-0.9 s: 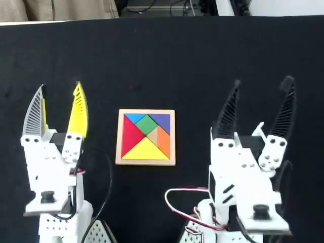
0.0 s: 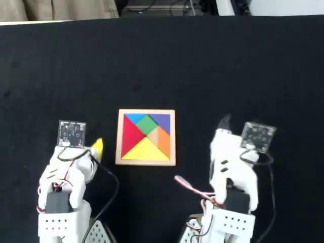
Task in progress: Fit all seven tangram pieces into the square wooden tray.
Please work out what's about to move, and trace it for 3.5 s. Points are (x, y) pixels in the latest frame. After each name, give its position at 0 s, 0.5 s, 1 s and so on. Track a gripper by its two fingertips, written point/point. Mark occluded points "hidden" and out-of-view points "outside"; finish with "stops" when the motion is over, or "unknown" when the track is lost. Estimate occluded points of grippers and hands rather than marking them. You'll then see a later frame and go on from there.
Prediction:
left gripper: (71, 143)/(101, 138) (70, 165)/(94, 156) stops
right gripper: (229, 114)/(261, 127) (209, 161)/(232, 162) (204, 165)/(226, 164) stops

